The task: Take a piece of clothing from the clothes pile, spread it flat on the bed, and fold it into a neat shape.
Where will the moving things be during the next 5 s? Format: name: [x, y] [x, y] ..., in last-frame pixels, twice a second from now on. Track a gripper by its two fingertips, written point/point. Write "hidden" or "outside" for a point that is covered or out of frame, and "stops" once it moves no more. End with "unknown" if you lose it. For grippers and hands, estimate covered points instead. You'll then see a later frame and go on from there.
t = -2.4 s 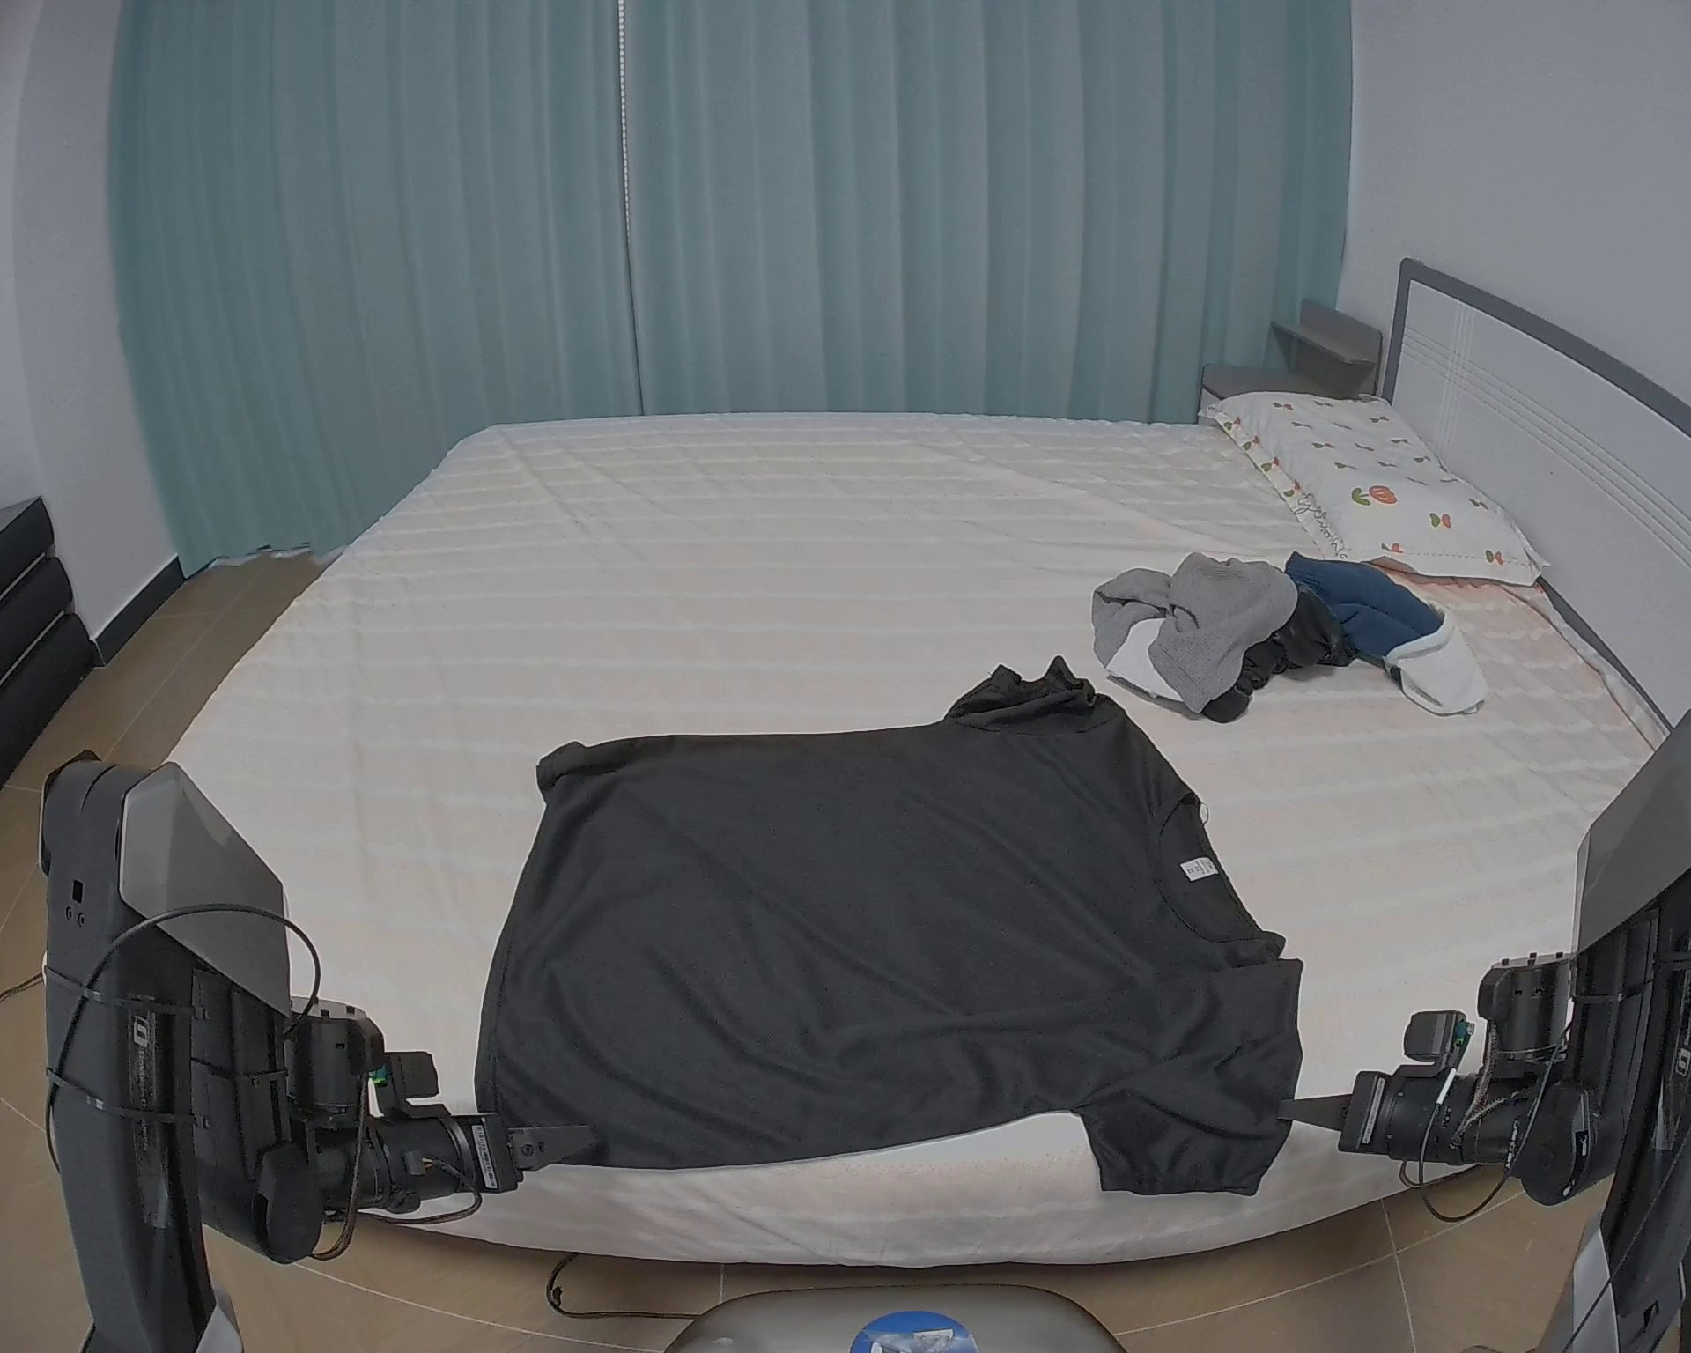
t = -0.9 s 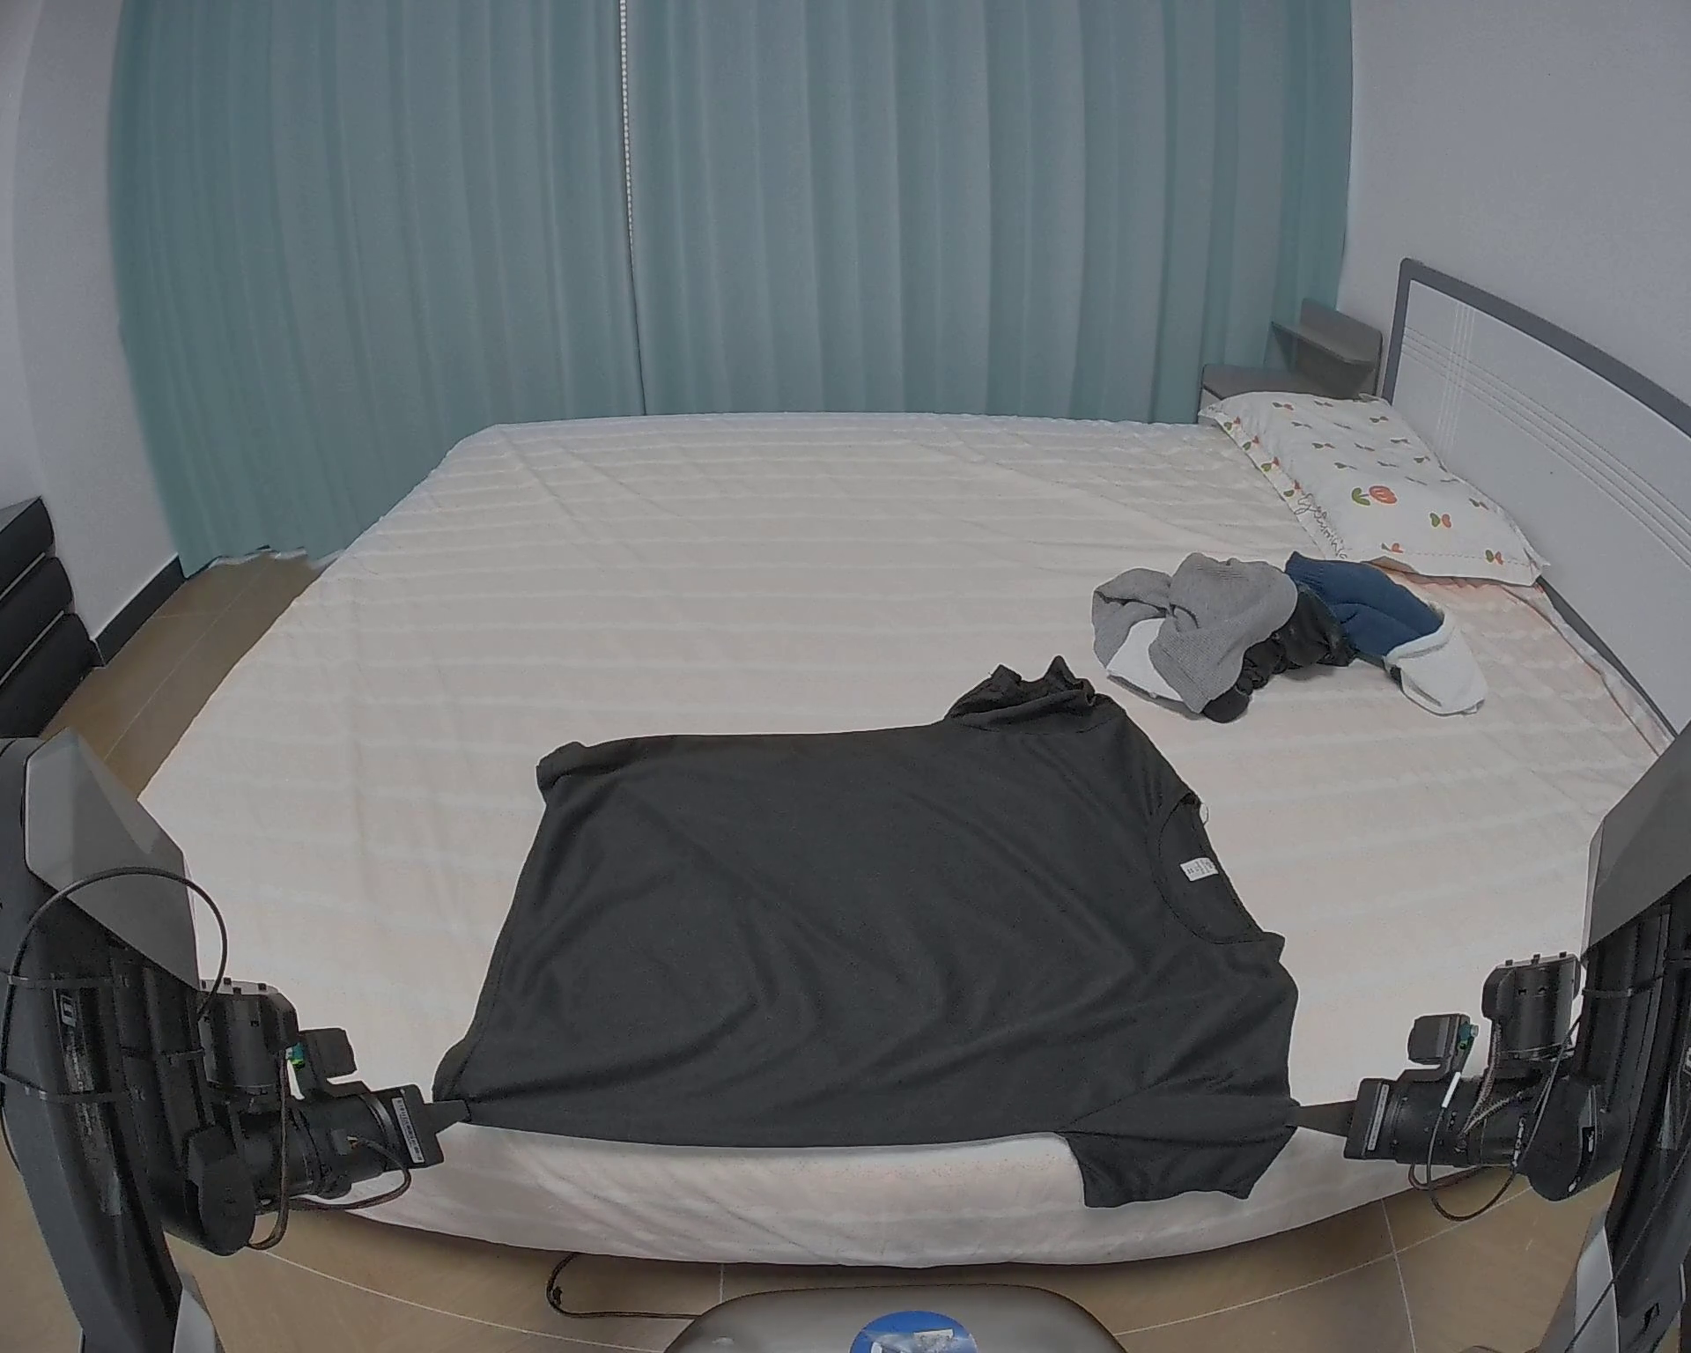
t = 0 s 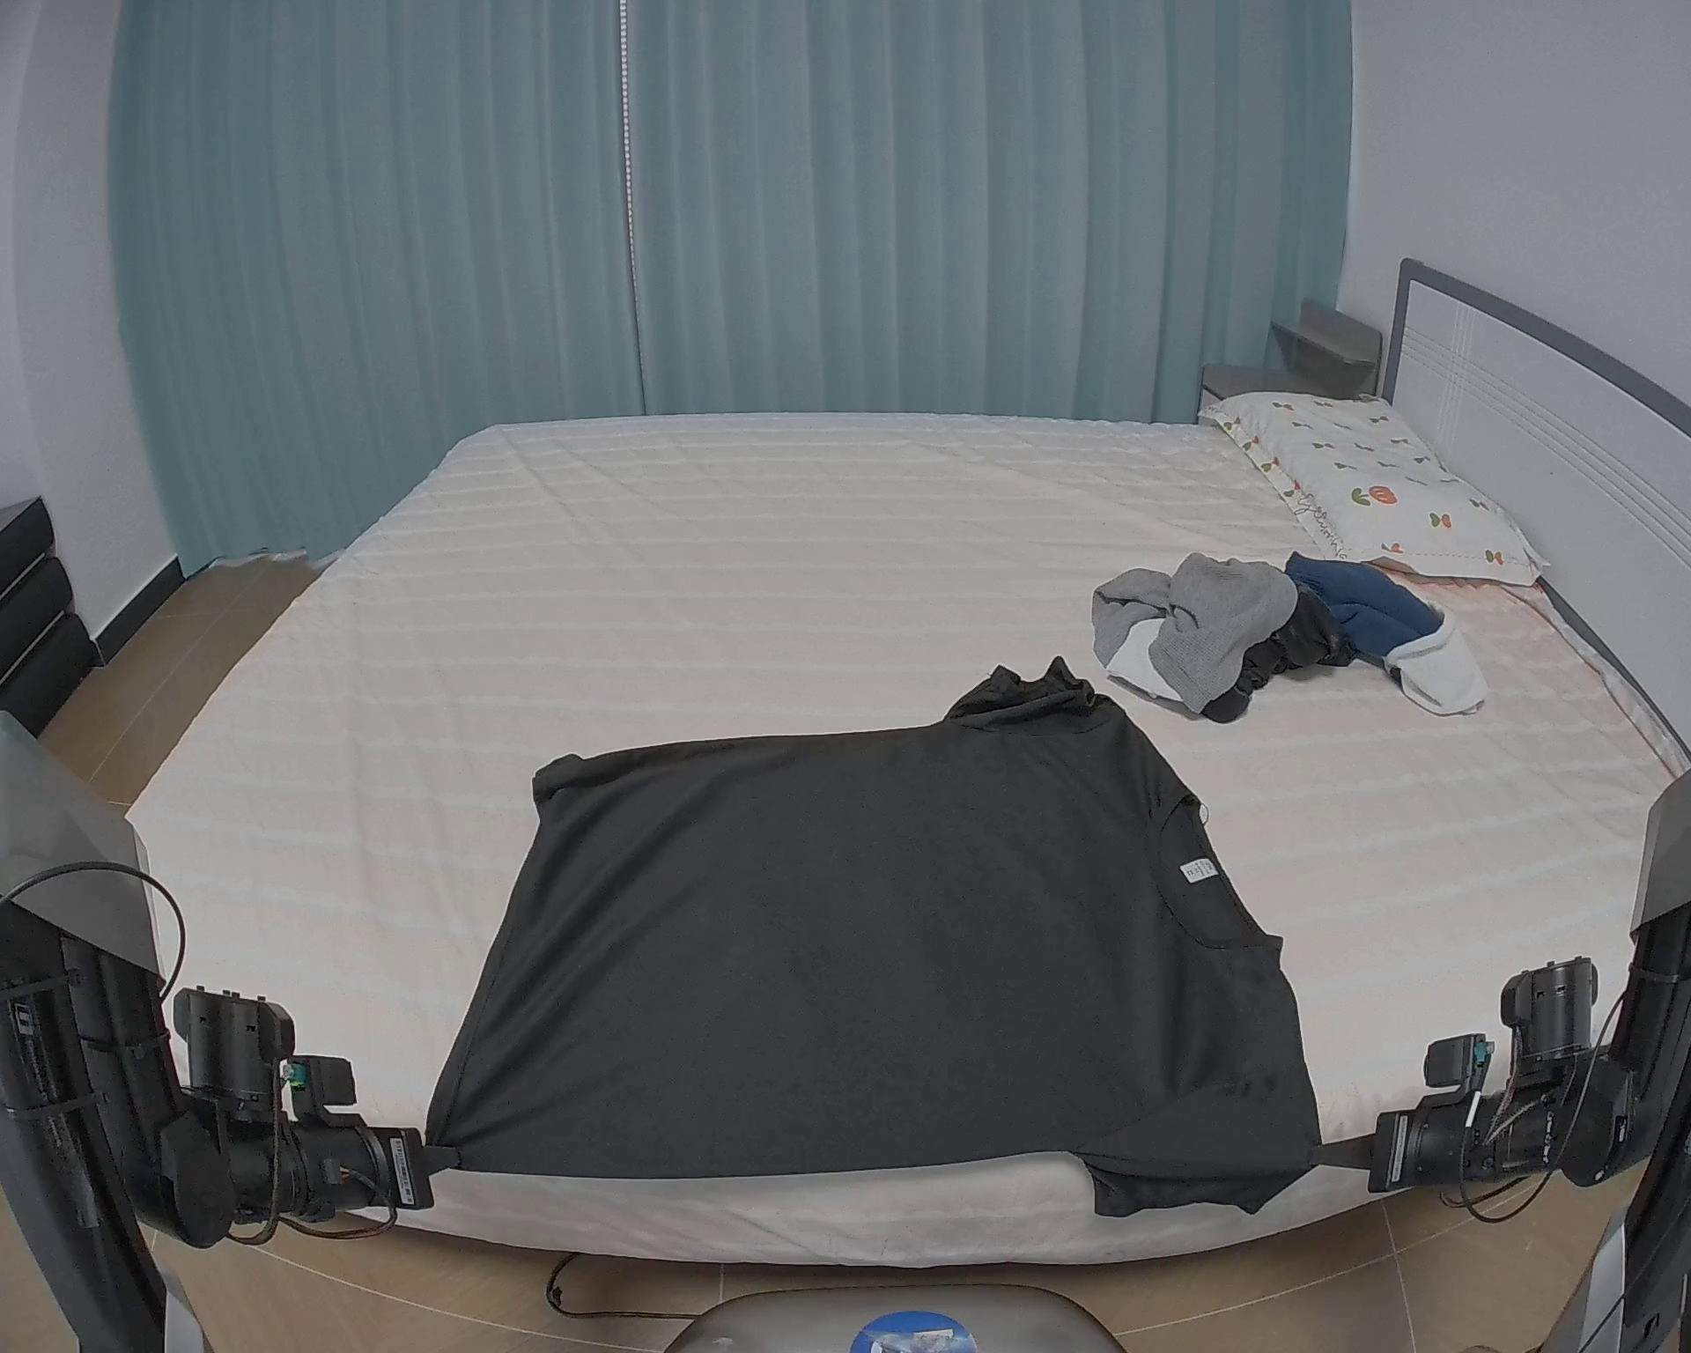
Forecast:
black T-shirt: [890, 954] [888, 988] [882, 994] [880, 988] [890, 944] [887, 938] stops
robot's left gripper: [445, 1157]/[451, 1157] [433, 1202]/[439, 1204] [418, 1226]/[425, 1229] [413, 1130]/[419, 1130] [449, 986]/[454, 983] [446, 954]/[451, 950] [432, 996]/[437, 992] [430, 975]/[435, 971] [449, 960]/[453, 955] [469, 942]/[473, 938] [482, 948]/[487, 943]
robot's right gripper: [1318, 1144]/[1322, 1143] [1335, 1177]/[1339, 1176] [1350, 1203]/[1354, 1201] [1355, 1127]/[1359, 1127] [1342, 978]/[1345, 979] [1333, 952]/[1336, 954] [1335, 949]/[1338, 950] [1328, 926]/[1331, 928] [1303, 903]/[1307, 905] [1286, 896]/[1290, 898] [1275, 907]/[1278, 908]

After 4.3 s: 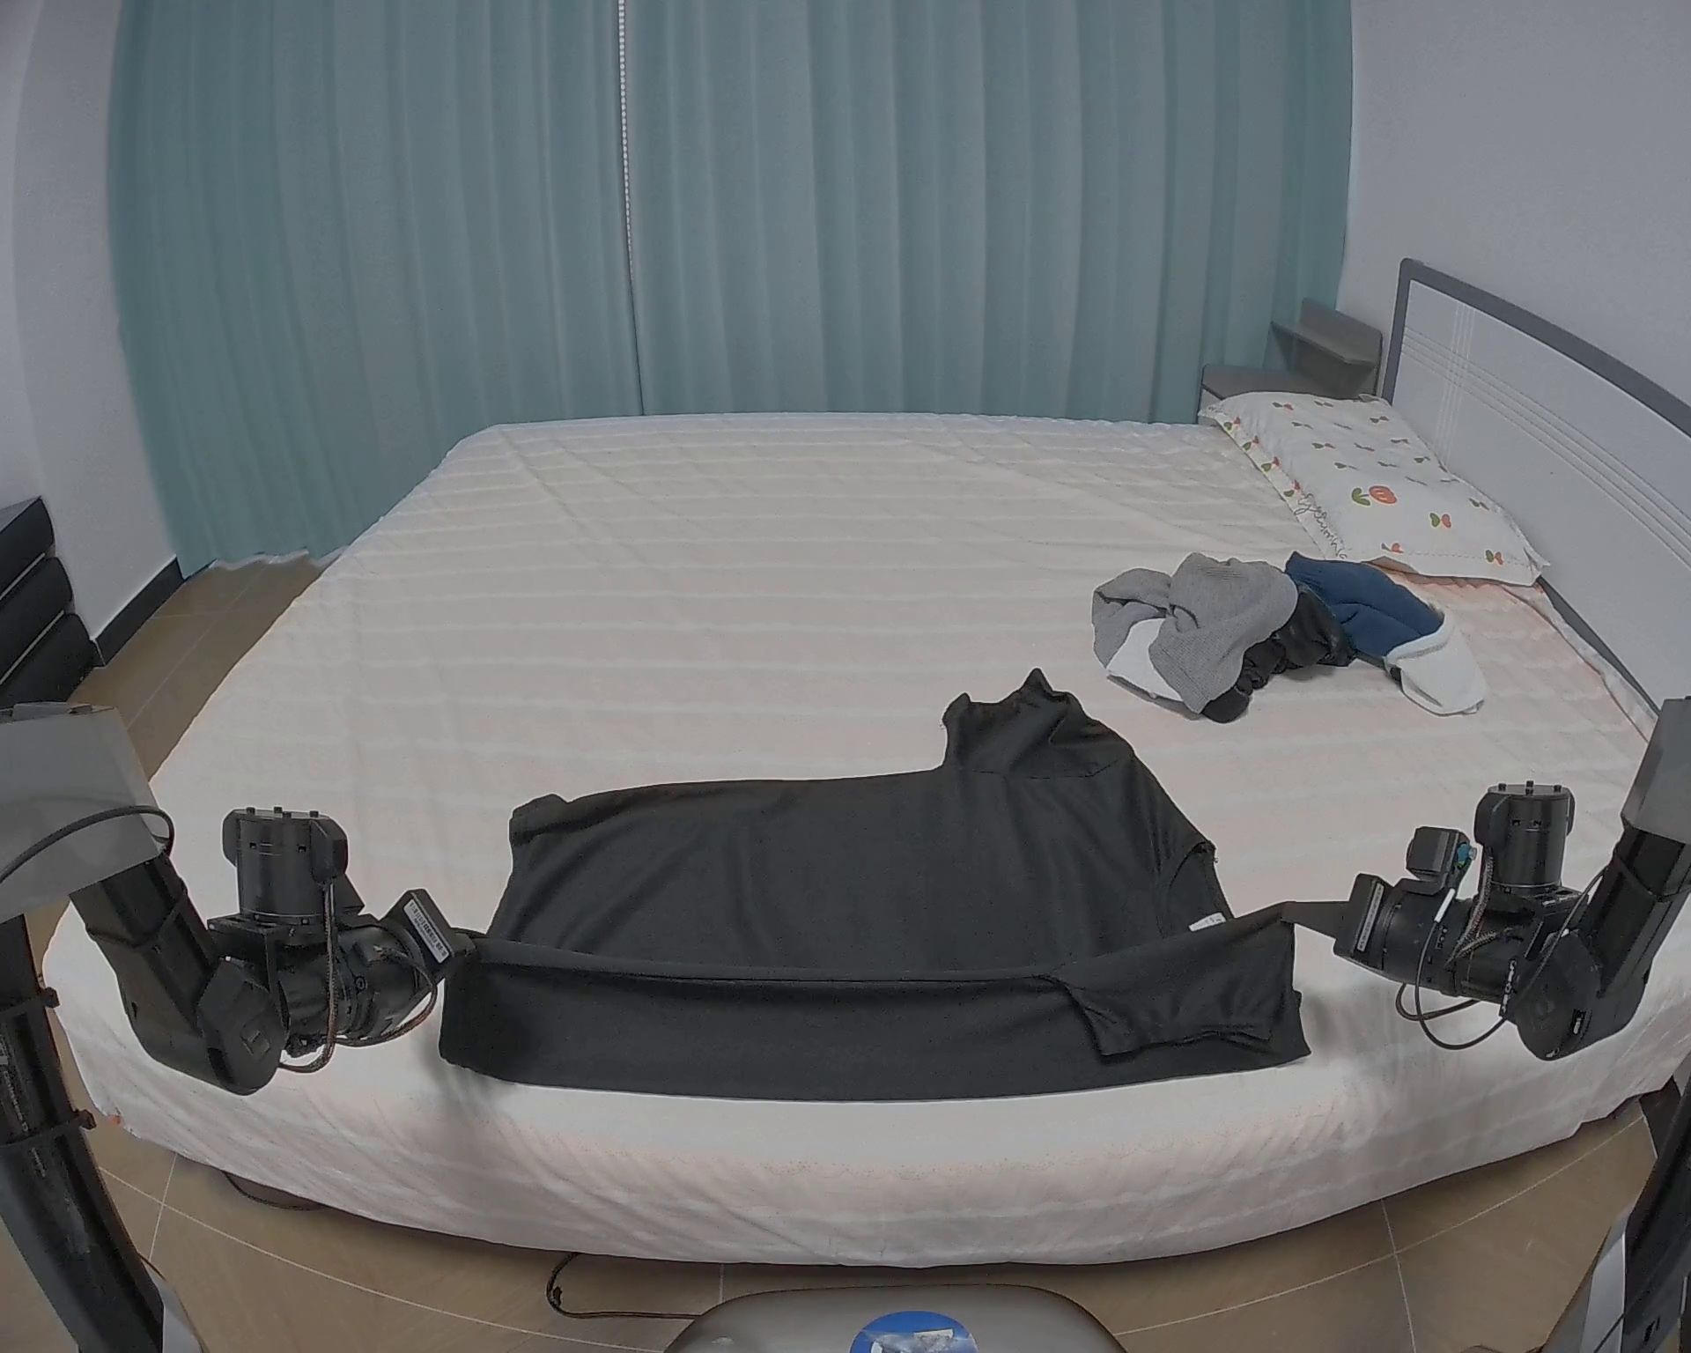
black T-shirt: [885, 930] [885, 930] [885, 930] [885, 930] [885, 930] [885, 930] [885, 930] [885, 930] [885, 930] [885, 965] [885, 965]
robot's left gripper: [462, 951]/[467, 946] [479, 944]/[483, 940] [487, 951]/[491, 946] [491, 955]/[495, 950] [497, 960]/[501, 955] [471, 995]/[537, 926] [468, 1004]/[535, 927] [440, 1008]/[492, 920] [417, 1012]/[467, 921] [439, 1016]/[492, 925] [497, 998]/[560, 915]
robot's right gripper: [1293, 898]/[1296, 900] [1280, 905]/[1283, 907] [1266, 914]/[1269, 916] [1245, 929]/[1248, 930] [1234, 940]/[1237, 942] [1225, 946]/[1234, 951] [1210, 917]/[1269, 955] [1250, 860]/[1307, 909] [1241, 909]/[1287, 977] [1225, 937]/[1268, 1009] [1213, 936]/[1250, 1014]

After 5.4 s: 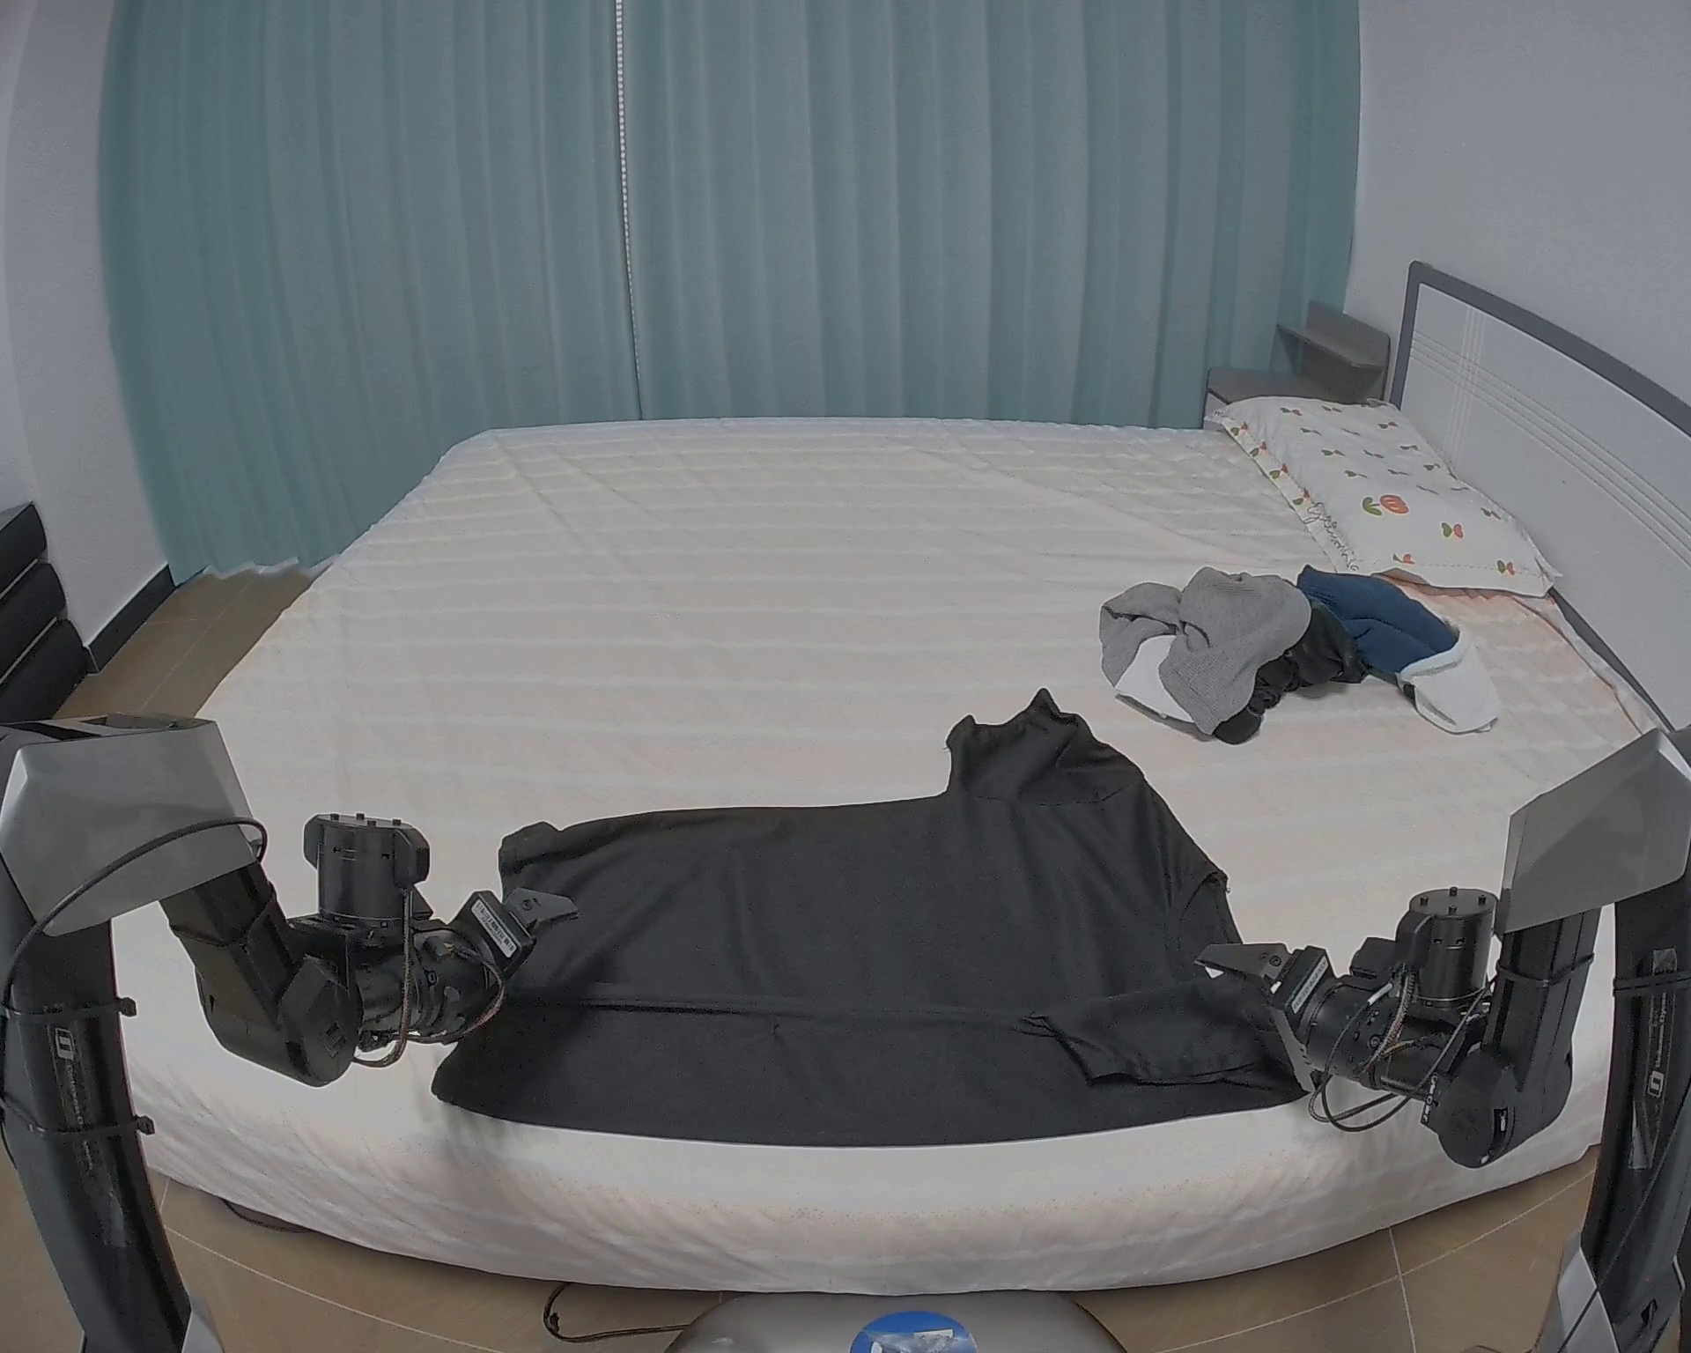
black T-shirt: [885, 965] [885, 965] [885, 965] [890, 962] [869, 970] [867, 1007] stops
robot's left gripper: [500, 992]/[567, 911] [493, 954]/[554, 870] [484, 1005]/[529, 909] [467, 1008]/[508, 910] [465, 1008]/[510, 914] [459, 1002]/[503, 907] [447, 951]/[489, 855] [451, 857]/[509, 783] [450, 869]/[520, 819] [472, 886]/[539, 840] [485, 857]/[489, 853]

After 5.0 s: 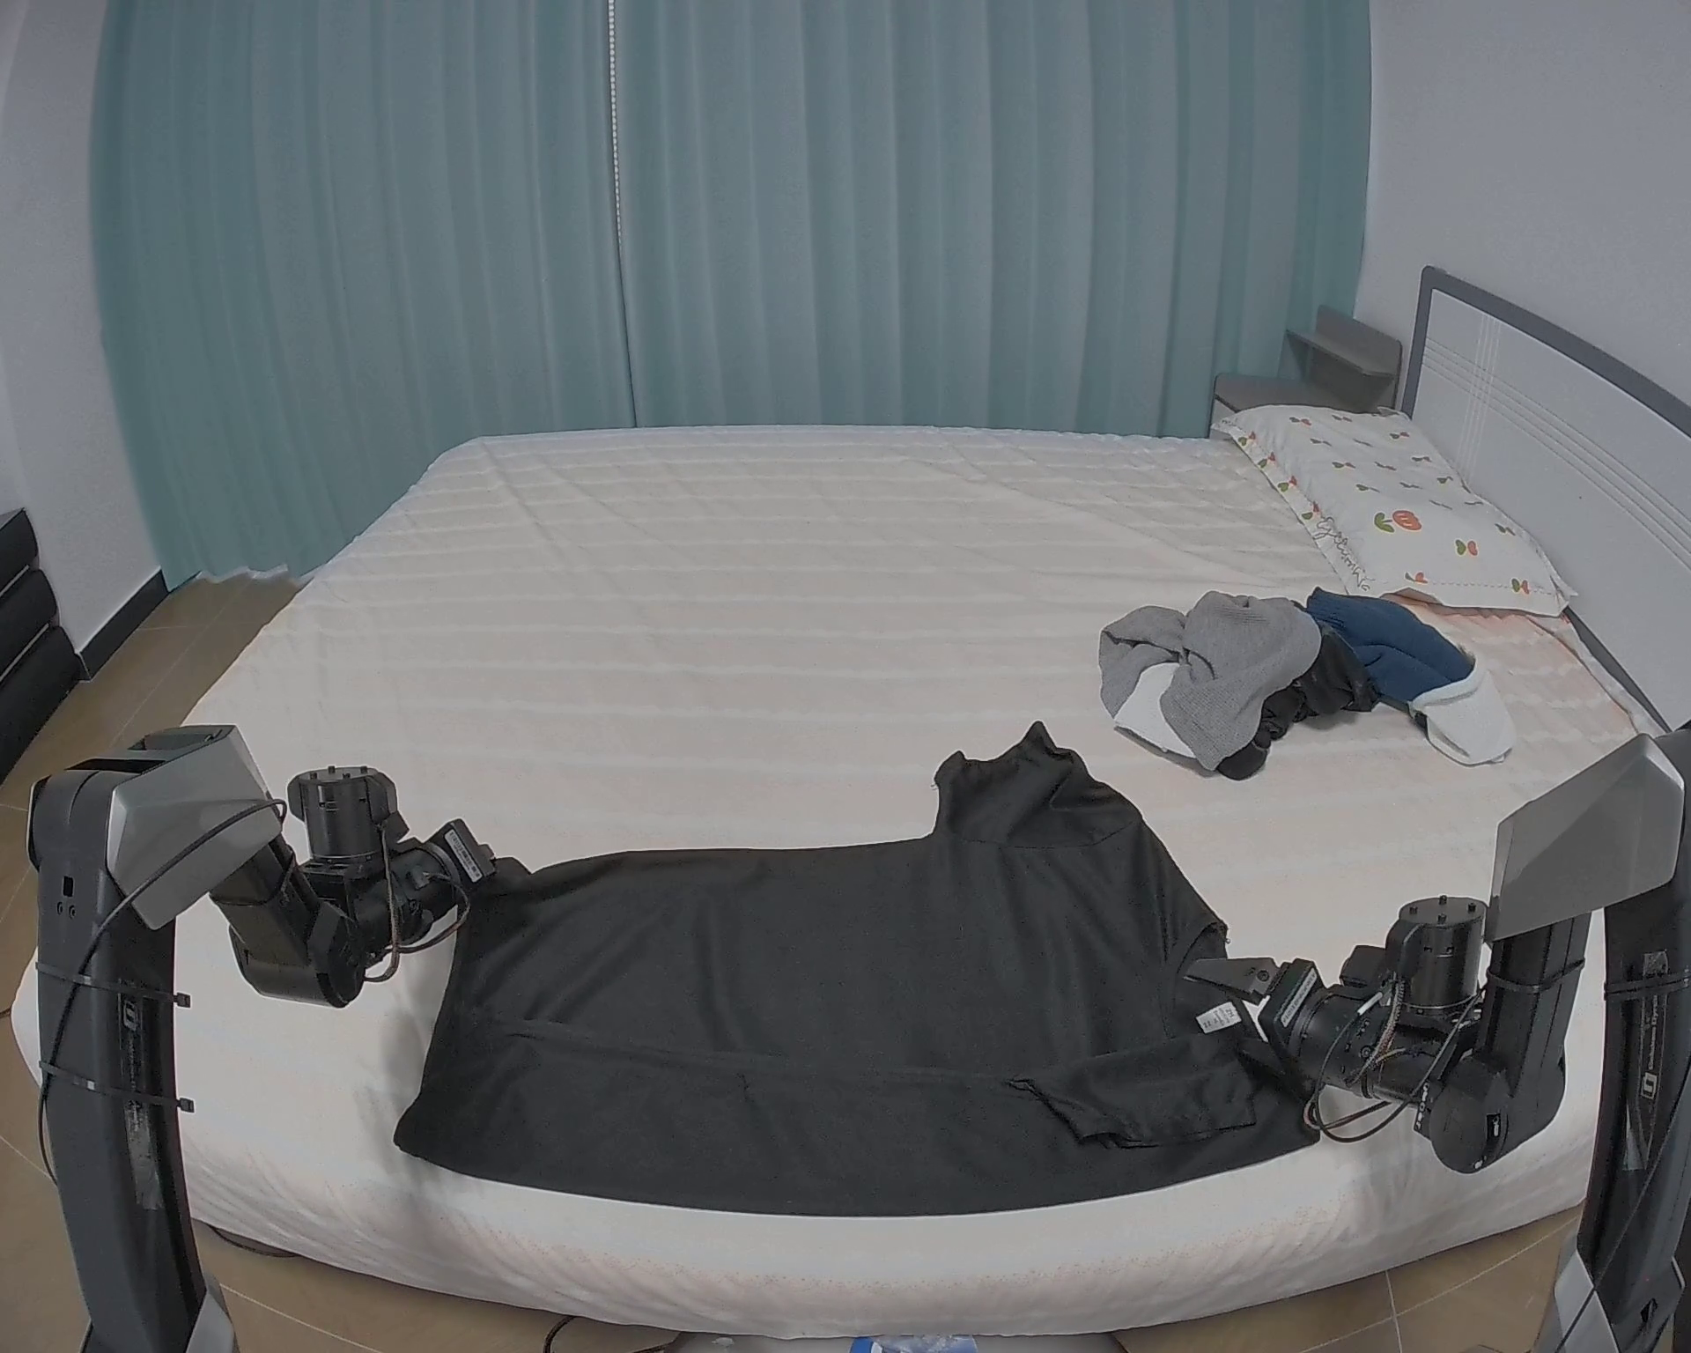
robot's left gripper: [485, 857]/[489, 853] [467, 843]/[471, 839] [468, 847]/[471, 843] [468, 857]/[472, 853] [467, 866]/[471, 863] [467, 867]/[471, 863] [464, 864]/[467, 860] [451, 848]/[454, 844] [443, 843]/[448, 840] [432, 826]/[436, 823] [428, 824]/[432, 820]
robot's right gripper: [1197, 959]/[1240, 1031] [1199, 881]/[1244, 947] [1142, 769]/[1215, 817] [1096, 730]/[1180, 765] [1085, 763]/[1166, 796] [1102, 790]/[1147, 809] [1131, 773]/[1136, 776] [1142, 756]/[1147, 759] [1163, 760]/[1168, 763] [1165, 738]/[1171, 741] [1167, 753]/[1172, 756]

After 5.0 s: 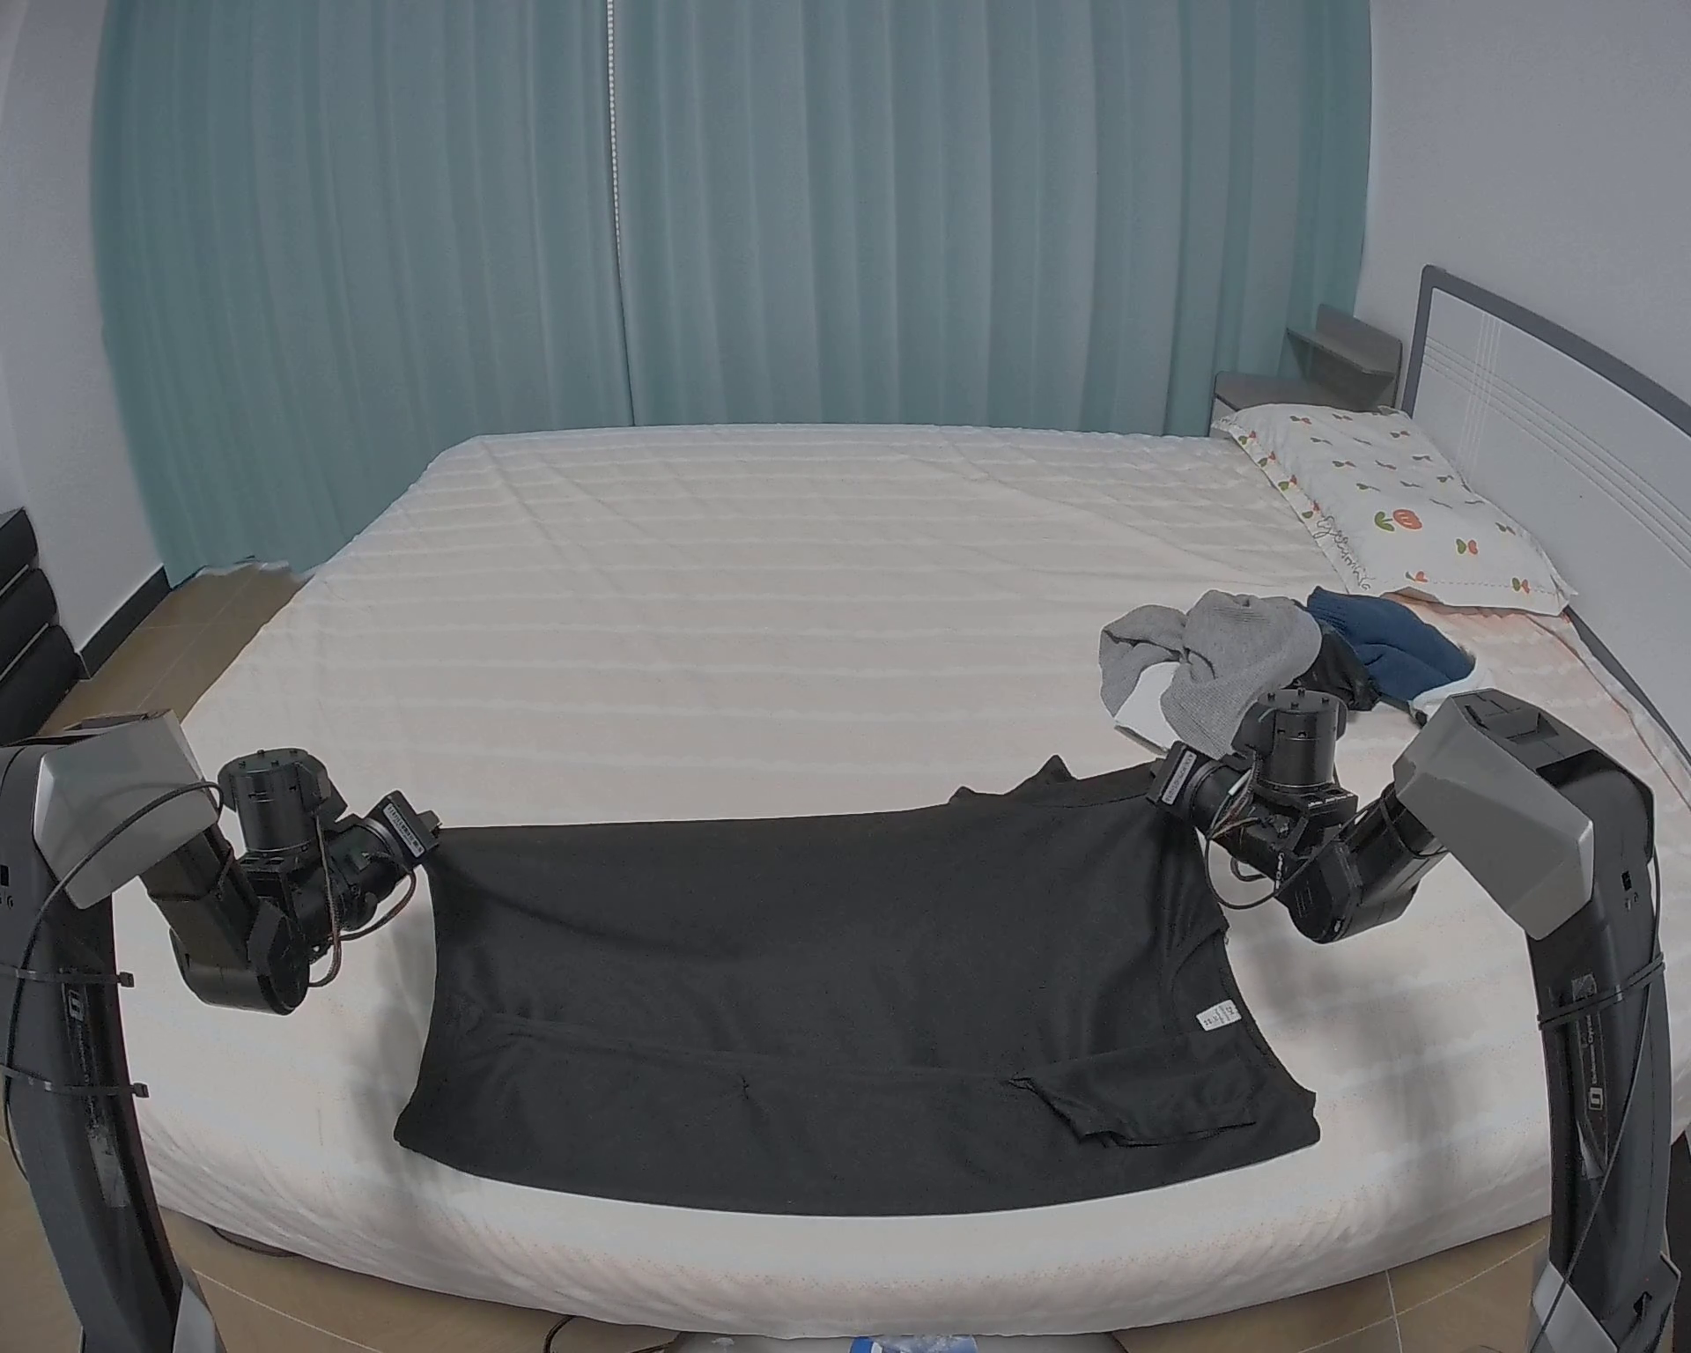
black T-shirt: [856, 999] [857, 1012] [858, 1025] [861, 1045] [867, 1065] stops
robot's left gripper: [428, 824]/[432, 820] [423, 824]/[426, 820] [418, 831]/[422, 828] [426, 874]/[430, 872] [435, 958]/[439, 959] [432, 989]/[436, 991] [396, 985]/[472, 1010] [400, 963]/[472, 943] [434, 962]/[509, 917] [434, 980]/[506, 928] [453, 967]/[460, 962]
robot's right gripper: [1167, 753]/[1172, 756] [1171, 779]/[1176, 782] [1190, 792]/[1195, 795] [1199, 858]/[1205, 860] [1215, 941]/[1220, 941] [1220, 990]/[1225, 989] [1179, 975]/[1259, 977] [1185, 908]/[1257, 948] [1180, 905]/[1244, 957] [1195, 890]/[1253, 947] [1187, 902]/[1244, 959]

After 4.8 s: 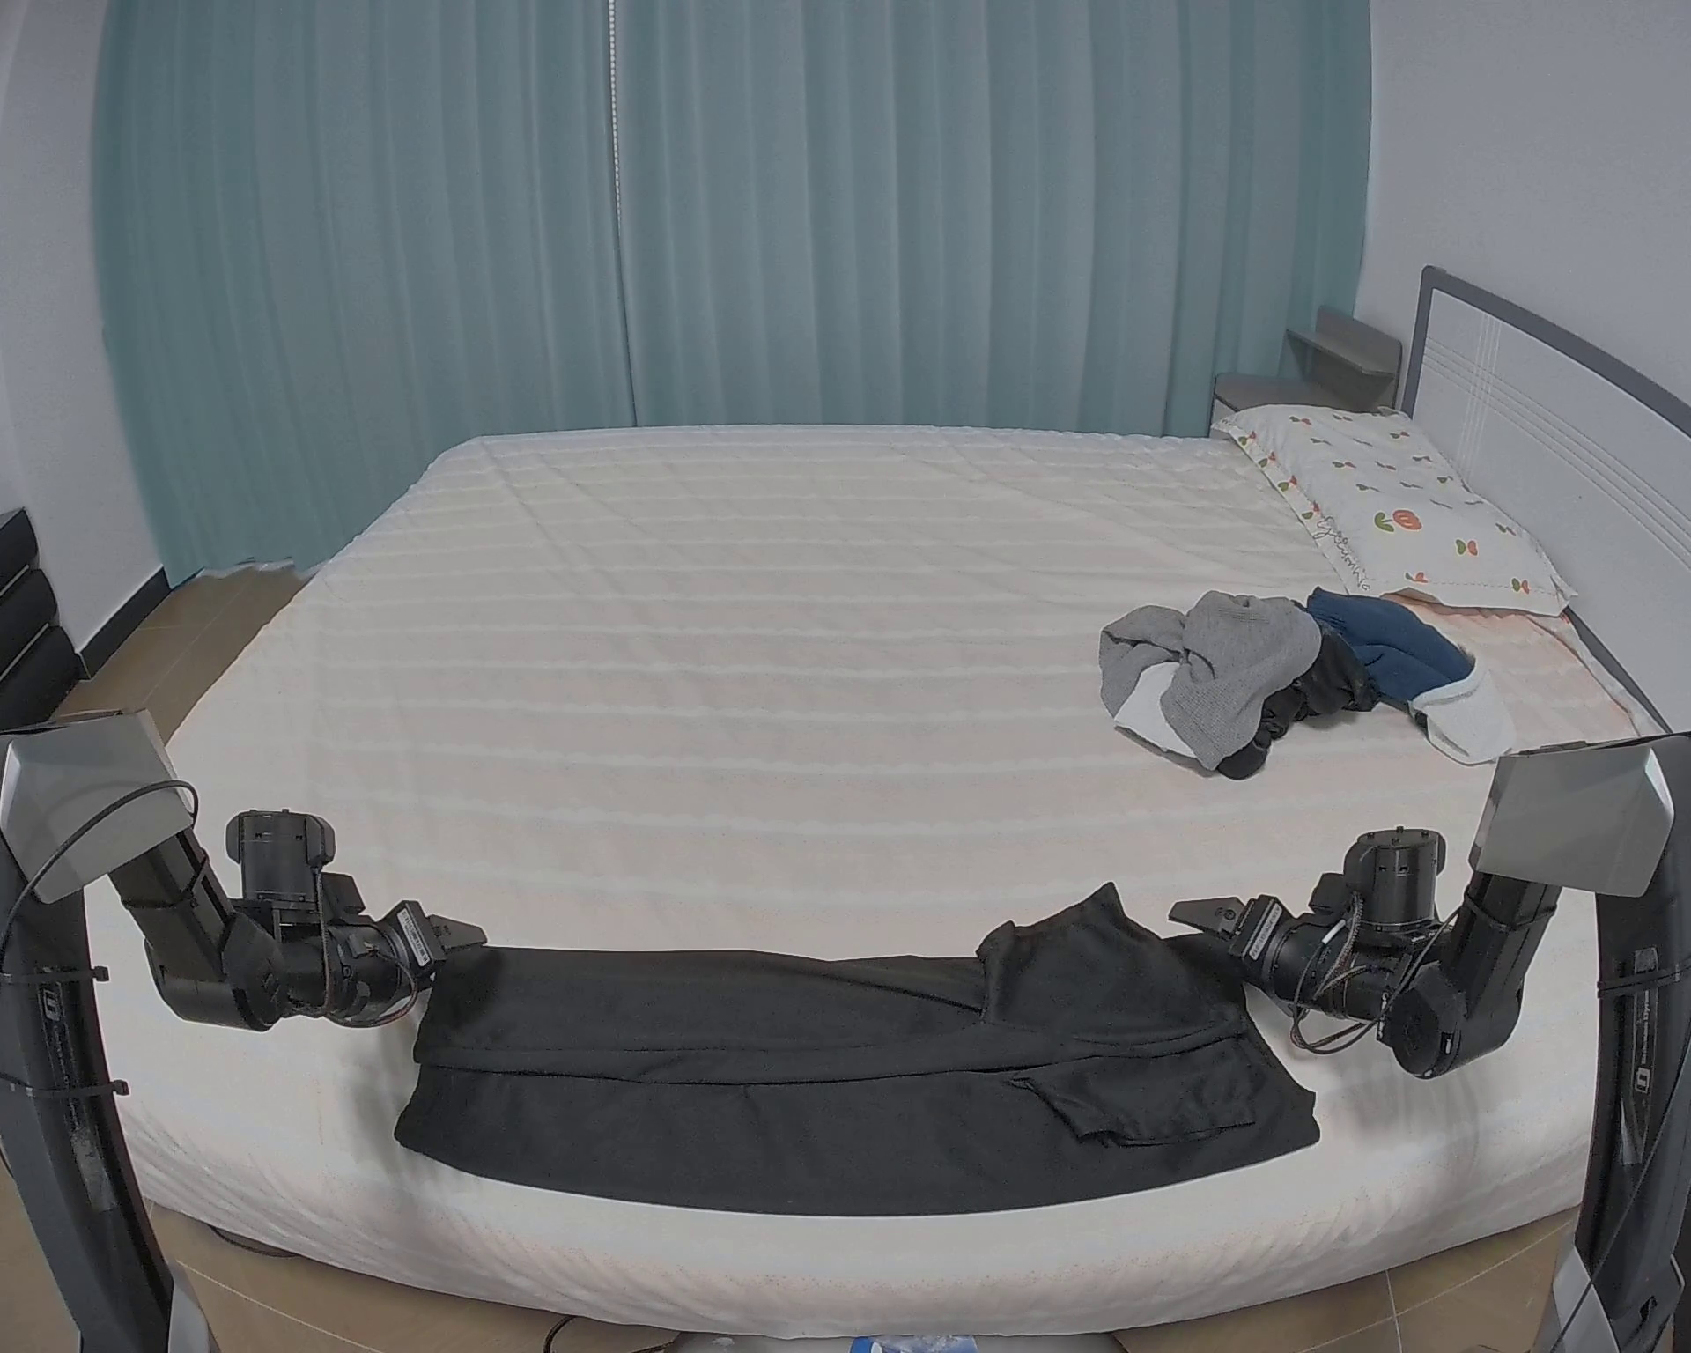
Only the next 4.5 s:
robot's left gripper: [433, 980]/[486, 940] [442, 957]/[446, 954] [439, 940]/[442, 937] [441, 944]/[445, 940] [441, 945]/[445, 941] [442, 952]/[447, 947] [411, 982]/[479, 920] stops
robot's right gripper: [1182, 899]/[1239, 955] [1191, 896]/[1246, 953] [1188, 883]/[1243, 939] [1181, 898]/[1229, 942] [1218, 907]/[1222, 910] [1213, 892]/[1230, 909] [1178, 884]/[1248, 917] [1111, 915]/[1192, 928] [1117, 933]/[1179, 939] [1171, 941]/[1176, 941]

